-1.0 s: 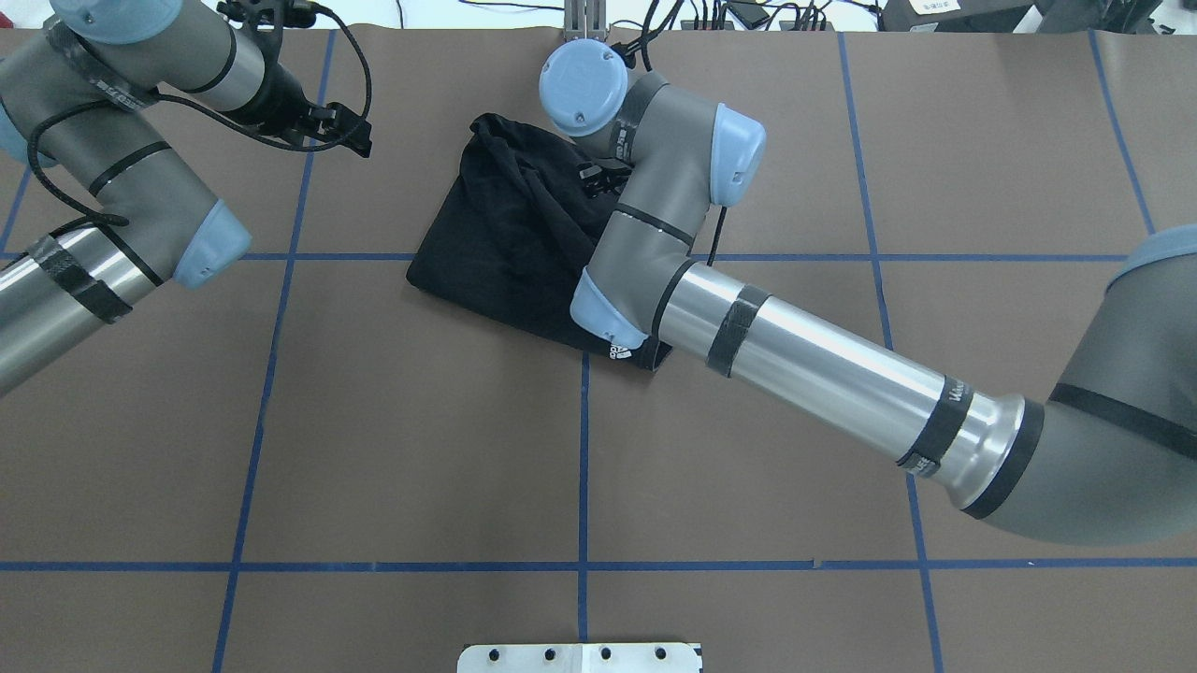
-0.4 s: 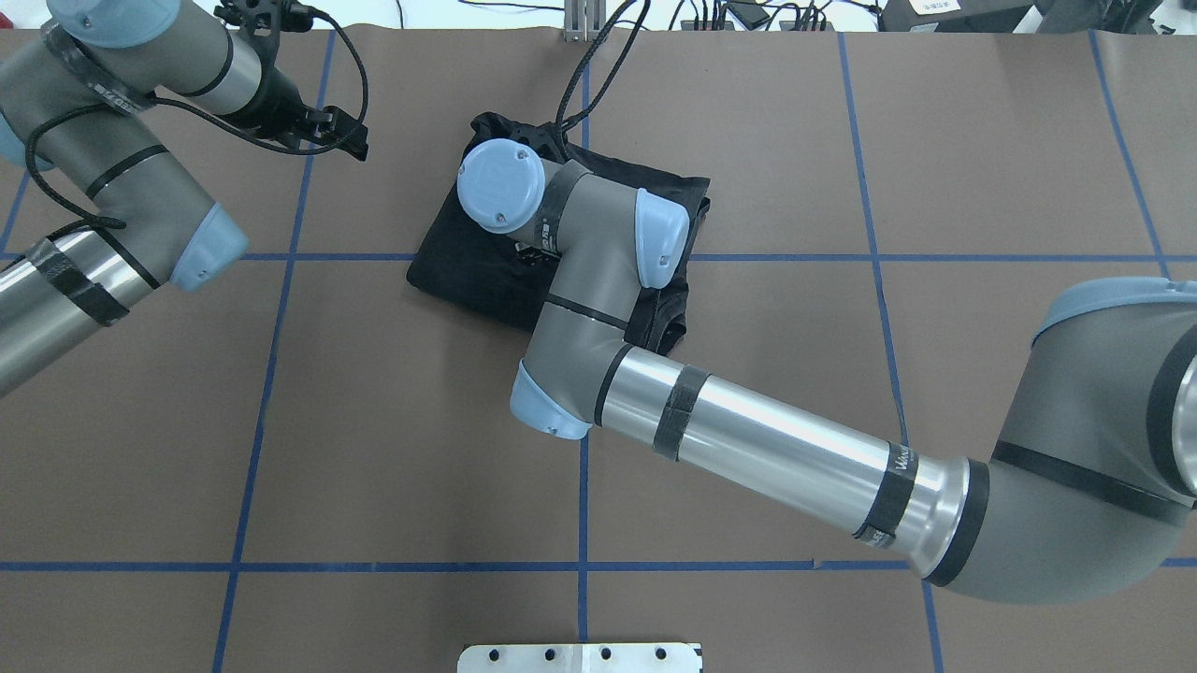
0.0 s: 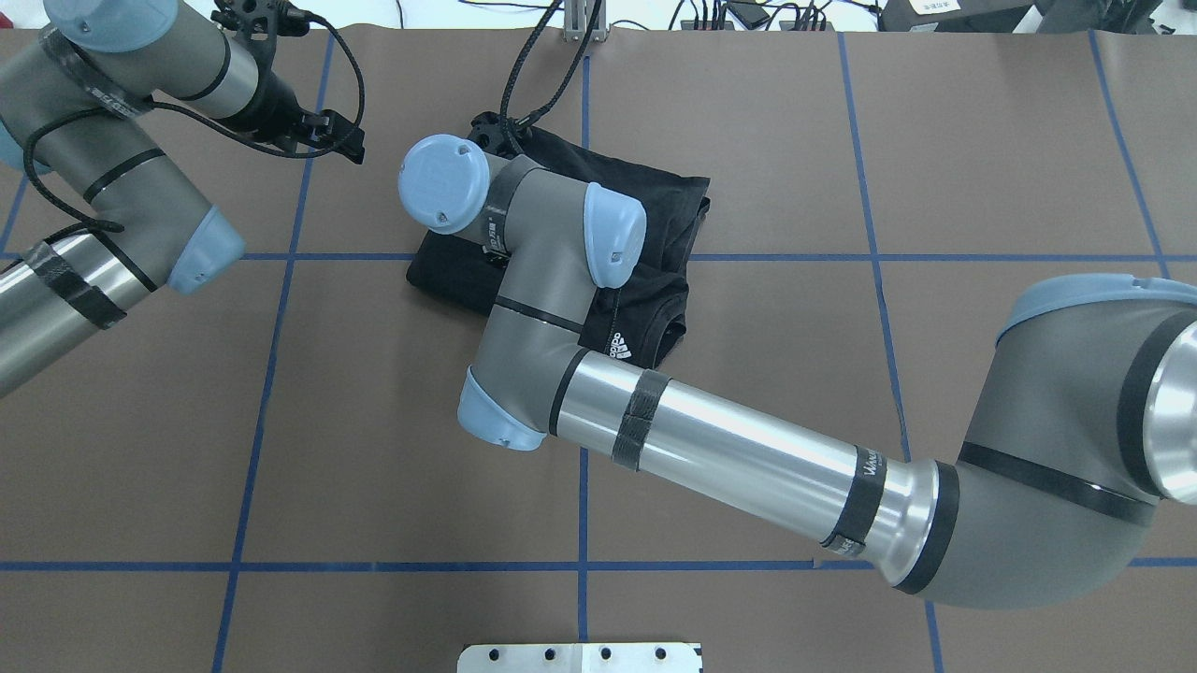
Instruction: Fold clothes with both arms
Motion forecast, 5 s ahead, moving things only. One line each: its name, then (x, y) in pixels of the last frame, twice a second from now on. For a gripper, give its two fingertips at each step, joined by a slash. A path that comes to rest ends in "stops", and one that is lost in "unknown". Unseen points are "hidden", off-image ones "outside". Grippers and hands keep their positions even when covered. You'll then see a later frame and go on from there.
robot's left gripper: (298, 148)/(360, 158) (298, 149)/(359, 158) (298, 148)/(360, 158) (298, 148)/(360, 158) (298, 148)/(360, 158) (298, 147)/(359, 157) (273, 135)/(335, 146) (122, 118)/(187, 142) outside outside outside
robot's right gripper: (536, 255)/(594, 228) (546, 265)/(585, 245) (557, 259)/(583, 245) (588, 219)/(589, 219) (650, 176)/(650, 176) (644, 167)/(672, 153) (638, 131)/(701, 107) (719, 130)/(788, 105) (886, 168)/(952, 140) (1074, 195)/(1137, 168) outside

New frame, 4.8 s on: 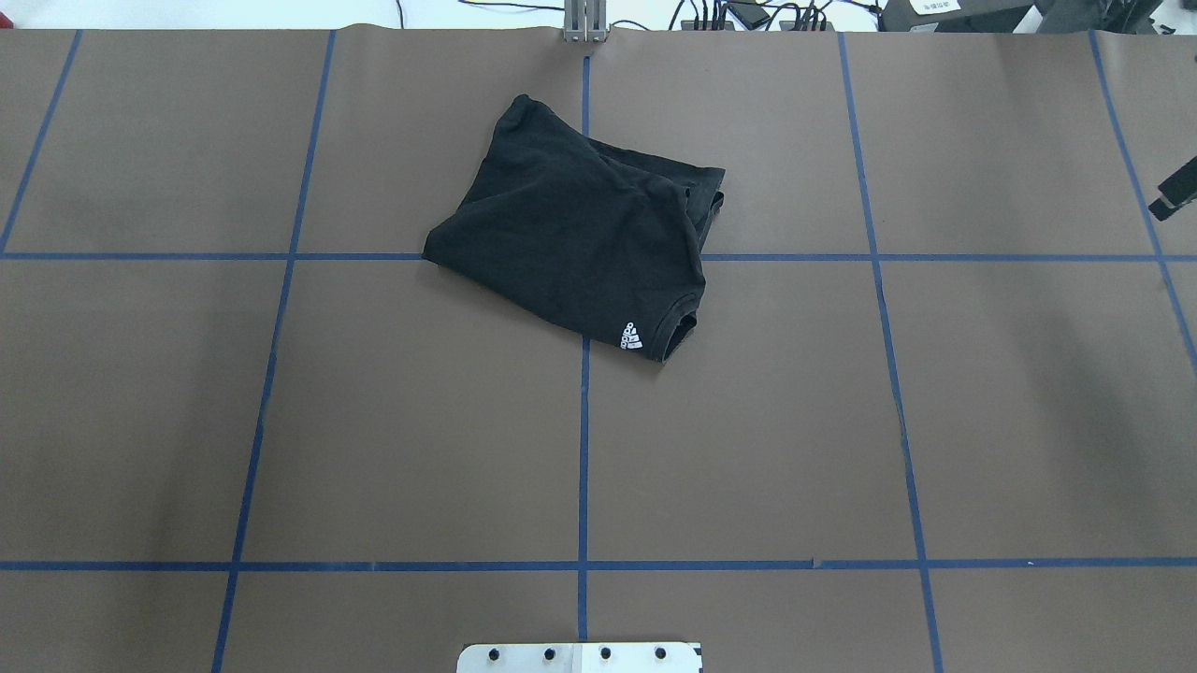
robot's right gripper: (1163, 216)/outside outside outside outside outside outside outside outside outside outside outside

